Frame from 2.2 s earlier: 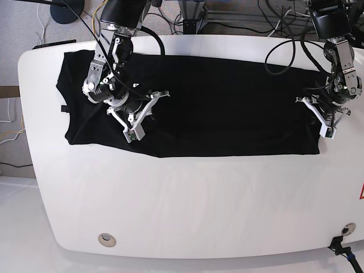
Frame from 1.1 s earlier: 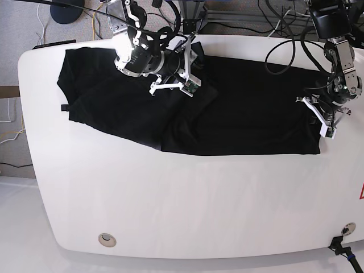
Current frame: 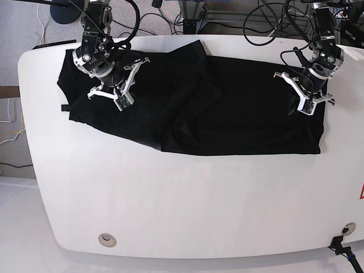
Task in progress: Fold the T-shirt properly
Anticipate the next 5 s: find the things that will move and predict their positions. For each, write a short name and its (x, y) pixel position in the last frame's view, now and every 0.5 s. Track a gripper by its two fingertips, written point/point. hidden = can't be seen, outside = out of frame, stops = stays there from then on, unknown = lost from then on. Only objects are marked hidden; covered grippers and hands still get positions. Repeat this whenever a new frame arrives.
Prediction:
black T-shirt with sun print: (189, 103) (192, 113) (190, 114) (190, 114) (190, 114) (191, 110) (192, 107) (194, 102) (195, 101) (196, 101) (194, 105)
robot's left gripper: (292, 116)/(292, 116) (298, 104)/(298, 104) (323, 127)/(310, 123) (311, 134)/(298, 129) (314, 127)/(300, 122) (308, 124)/(307, 124) (322, 112)/(321, 112) (335, 106)/(328, 103) (354, 124)/(343, 120) (307, 119)/(297, 114) (308, 102)/(299, 97)
robot's right gripper: (136, 100)/(135, 100) (131, 117)/(131, 118) (131, 119)/(130, 119) (131, 119)/(131, 119) (131, 119)/(130, 119) (131, 119)/(130, 119) (131, 119)/(131, 119) (131, 119)/(130, 119) (136, 119)/(136, 119) stops

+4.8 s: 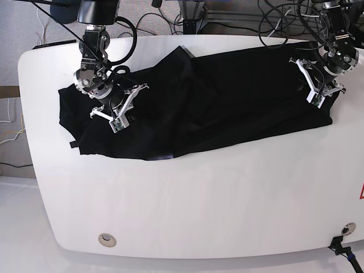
black T-shirt with sun print: (196, 101) (191, 111) (191, 112) (191, 112) (191, 112) (191, 112) (185, 113) (165, 113) (158, 113) stops
robot's left gripper: (307, 99)/(298, 93) (306, 117)/(296, 112) (326, 132)/(315, 127) (347, 103)/(331, 104) (325, 117)/(311, 119) (312, 124)/(310, 124) (302, 122)/(302, 122) (222, 129)/(222, 129) (196, 131)/(196, 131) (166, 143)/(159, 136) (226, 152)/(218, 144)

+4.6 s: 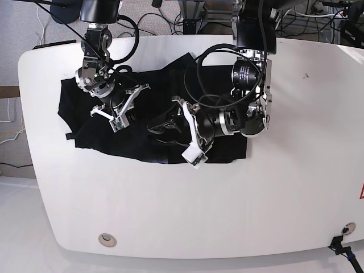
black T-shirt with sun print: (157, 113) (156, 113) (155, 113) (158, 113) (163, 113) (169, 113) (176, 116) (182, 117) stops
robot's left gripper: (160, 140)/(153, 133) (235, 139)/(228, 131) (235, 117)/(227, 110) (242, 115)/(235, 108) (243, 115)/(236, 108) (243, 115)/(236, 108) (243, 115)/(236, 108) (223, 129)/(217, 120) (209, 161)/(203, 152) (218, 134)/(211, 124) (265, 125)/(256, 118)
robot's right gripper: (139, 119)/(138, 119) (138, 119)/(138, 119) (138, 146)/(111, 154) (68, 135)/(49, 129) (84, 126)/(72, 118) (105, 127)/(100, 125) (118, 146)/(116, 146) (129, 147)/(128, 147) (130, 147)/(128, 147) (130, 147)/(128, 147) (128, 144)/(126, 144)

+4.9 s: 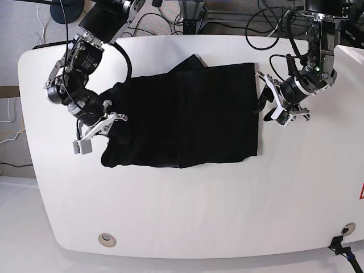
black T-shirt with sun print: (182, 117) (188, 117) (194, 118) (205, 119) (212, 119) (214, 116) (215, 115) (216, 115) (215, 120) (214, 126) (213, 132)
robot's left gripper: (263, 123)/(255, 116) (257, 123)/(257, 123) (254, 121)/(254, 121) (253, 121)/(253, 121) (247, 119)/(247, 119) (249, 120)/(249, 120) (286, 152)/(286, 152) (215, 111)/(215, 111) (224, 124)/(224, 124) (235, 140)/(235, 140) (237, 121)/(237, 121)
robot's right gripper: (128, 145)/(126, 145) (126, 143)/(125, 143) (134, 147)/(132, 147) (200, 148)/(198, 148) (229, 141)/(228, 142) (270, 123)/(256, 138) (223, 158)/(213, 167) (210, 170)/(210, 171) (182, 147)/(182, 147) (182, 136)/(181, 136) (182, 155)/(182, 155)

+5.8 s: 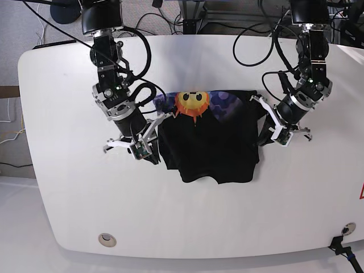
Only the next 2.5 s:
robot's left gripper: (258, 144)/(258, 144) (287, 102)/(287, 102) (281, 20)/(281, 20) outside (259, 3)/(259, 3) (257, 8)/(257, 8)
robot's right gripper: (159, 161)/(158, 161) (133, 103)/(132, 103) (128, 23)/(127, 23) outside outside (146, 1)/(146, 1)

